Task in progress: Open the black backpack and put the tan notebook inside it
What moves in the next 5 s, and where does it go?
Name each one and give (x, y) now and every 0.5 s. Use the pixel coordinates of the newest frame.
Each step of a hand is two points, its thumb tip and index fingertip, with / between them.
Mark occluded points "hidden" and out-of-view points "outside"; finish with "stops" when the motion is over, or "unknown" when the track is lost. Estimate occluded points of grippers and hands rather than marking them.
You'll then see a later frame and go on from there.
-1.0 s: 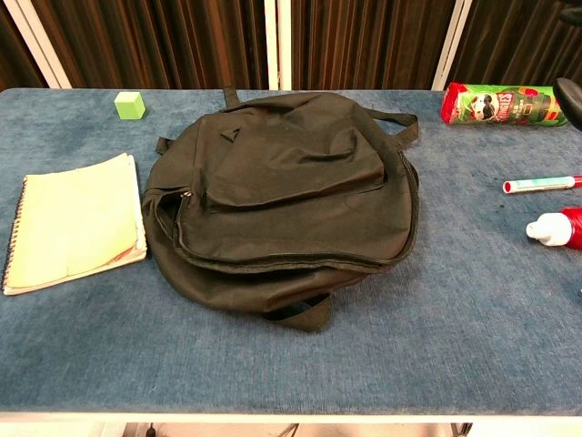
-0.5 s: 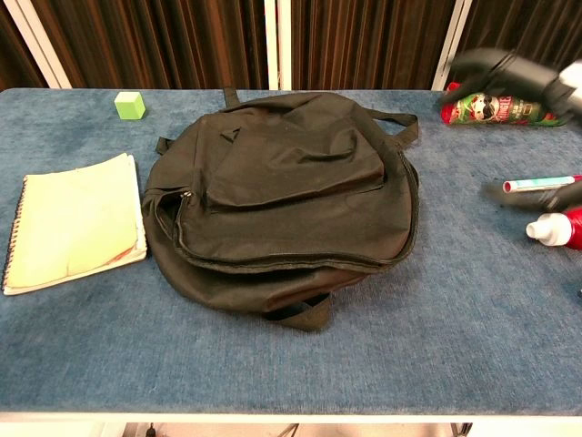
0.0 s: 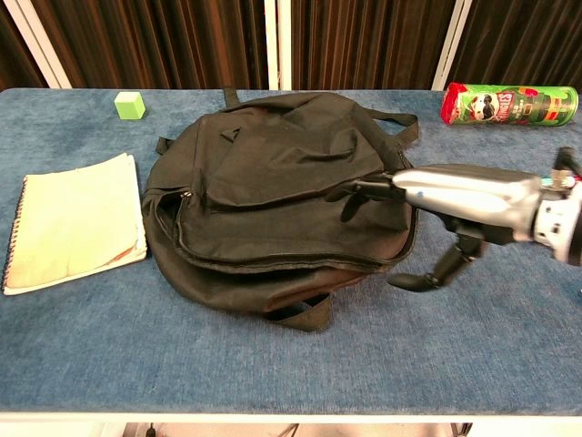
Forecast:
black backpack: (281, 203) (281, 203) (281, 203) (283, 203) (289, 193) (292, 188) (292, 188) (293, 187) (294, 186) (294, 186) (291, 181)
tan spiral notebook: (76, 224) (76, 224) (76, 224) (76, 224) (76, 224) (76, 224) (86, 219) (113, 198) (108, 189) (106, 185) (69, 172)
left robot hand: outside outside outside outside outside (0, 271)/(43, 171) (19, 269)/(69, 177) (51, 230)/(80, 164) (75, 228)/(112, 170) (60, 214)/(73, 183) (25, 188)/(17, 170)
right robot hand: (388, 280)/(344, 219) (363, 257)/(330, 216) (344, 244)/(319, 222) (334, 181)/(327, 163) (385, 120)/(380, 98) (369, 99)/(368, 81) (367, 102)/(366, 83) (368, 96)/(367, 79) (372, 95)/(371, 76) (370, 96)/(369, 77) (364, 85)/(363, 66)

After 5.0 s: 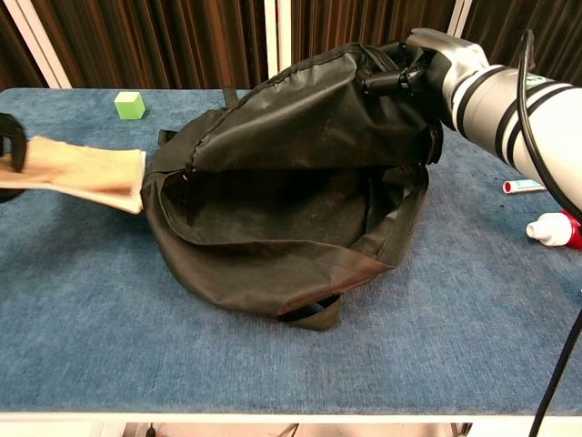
black backpack: (291, 181) (289, 177) (288, 170) (288, 164) (285, 160) (282, 159) (281, 160) (280, 170) (282, 191) (284, 204) (284, 204)
tan spiral notebook: (69, 172) (36, 139) (80, 146) (163, 179) (256, 183) (292, 169) (285, 170) (276, 177) (275, 185) hidden hidden
left robot hand: (25, 188)/(17, 170) outside outside (84, 214)/(67, 184) (183, 214)/(189, 183) (235, 195)/(246, 174) (238, 199)/(248, 165) (159, 196)/(167, 138) (60, 182)/(60, 117) outside outside
right robot hand: (364, 85)/(363, 66) (346, 58)/(347, 42) (329, 34)/(333, 17) (316, 19)/(320, 5) (297, 9)/(304, 0) (285, 3)/(294, 0) (293, 6)/(301, 0) (299, 46)/(303, 28) (335, 121)/(331, 72) (392, 158)/(381, 76) outside

